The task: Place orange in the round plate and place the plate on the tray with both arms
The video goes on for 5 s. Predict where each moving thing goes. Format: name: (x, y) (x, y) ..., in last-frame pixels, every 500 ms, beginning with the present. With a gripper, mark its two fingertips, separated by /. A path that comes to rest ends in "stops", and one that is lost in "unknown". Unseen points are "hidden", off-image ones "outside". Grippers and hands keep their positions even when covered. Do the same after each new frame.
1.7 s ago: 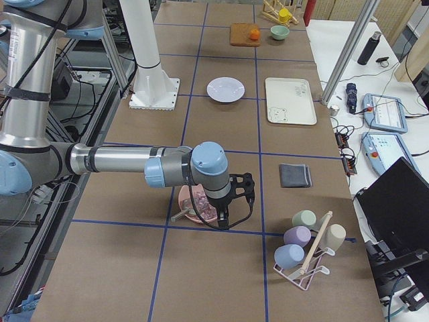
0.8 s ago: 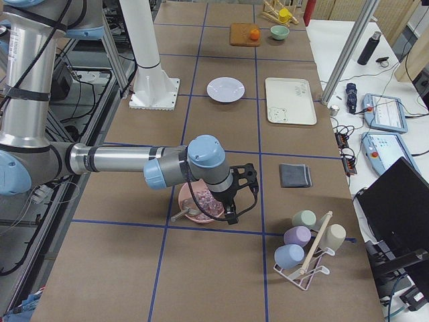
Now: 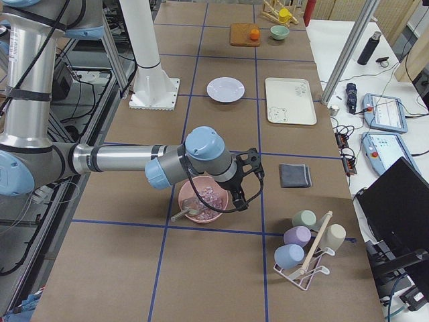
orange: (255, 34) (255, 34) (255, 34) (255, 34) (255, 34) (255, 34) (255, 35) (251, 42) (245, 53) (239, 64) hidden
robot's left gripper: outside outside (258, 6)/(256, 12) (261, 19)/(260, 25) (259, 28)/(258, 34) (257, 30)/(256, 36) (256, 33)/(254, 39) (260, 34)/(258, 38) (258, 48)/(258, 52) (243, 64)/(244, 70) (229, 79)/(230, 86)
robot's right gripper: (239, 181)/(246, 205) (252, 158)/(255, 181) (254, 154)/(255, 175) (254, 152)/(254, 172) (253, 152)/(254, 171) (253, 154)/(254, 173) (253, 155)/(253, 174) (253, 153)/(254, 172) (254, 142)/(257, 160) (247, 118)/(252, 135) (238, 108)/(244, 121)

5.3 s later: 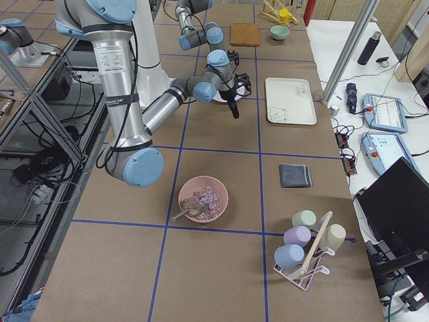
robot's left gripper: (227, 83)/(227, 90) (234, 70)/(234, 79) (260, 26)/(257, 35) outside outside outside outside stops
robot's right gripper: (232, 105)/(236, 118) (223, 97)/(228, 110) (216, 90)/(219, 103) (216, 84)/(213, 98) (222, 81)/(214, 95) (224, 79)/(216, 92) (227, 78)/(219, 92) (228, 81)/(220, 94) (226, 87)/(218, 100) (225, 92)/(217, 103) (226, 87)/(219, 98)

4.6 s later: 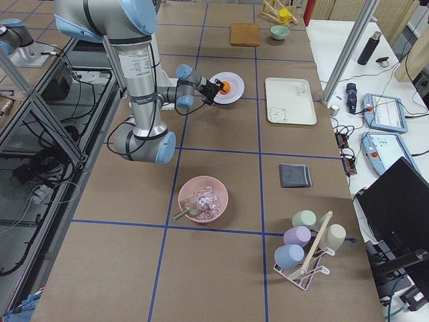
orange: (225, 87) (225, 87) (225, 87) (225, 87) (225, 87) (226, 87) (227, 85) (228, 84) (230, 83) stops
robot's right gripper: (225, 93)/(218, 103) (226, 86)/(219, 97) (225, 91)/(217, 103) (224, 91)/(217, 103) (226, 91)/(219, 101) (226, 93)/(221, 102) (224, 97)/(223, 99) (224, 92)/(223, 95) (225, 88)/(224, 89) (226, 88)/(225, 88) (225, 92)/(225, 93)

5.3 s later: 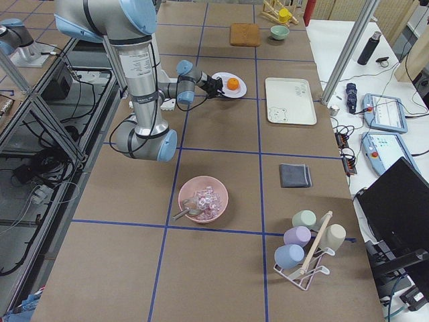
robot's right gripper: (224, 94)/(223, 96) (223, 89)/(217, 98) (221, 87)/(214, 99) (221, 86)/(214, 97) (222, 85)/(215, 96) (226, 86)/(219, 96) (227, 87)/(220, 97) (225, 93)/(223, 96) (225, 90)/(223, 93) (226, 86)/(225, 88) (228, 84)/(227, 85)

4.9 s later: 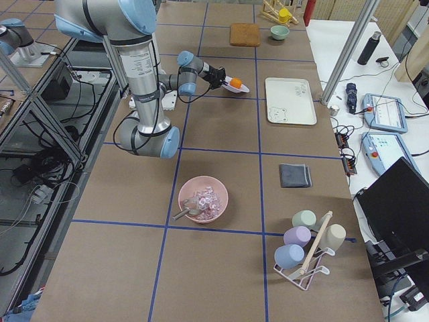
orange: (235, 83) (243, 81) (251, 79) (268, 84) (285, 90) (292, 92) stops
white round plate: (233, 84) (240, 82) (248, 80) (265, 85) (282, 90) (289, 93) stops
robot's right gripper: (227, 84)/(227, 85) (230, 82)/(230, 83) (241, 80)/(241, 81) (262, 81)/(261, 82) (279, 89)/(278, 90) (284, 94)/(284, 95) (280, 86)/(275, 96) (270, 104)/(266, 117) (265, 148)/(268, 162) (245, 193)/(250, 213) (225, 209)/(227, 233)

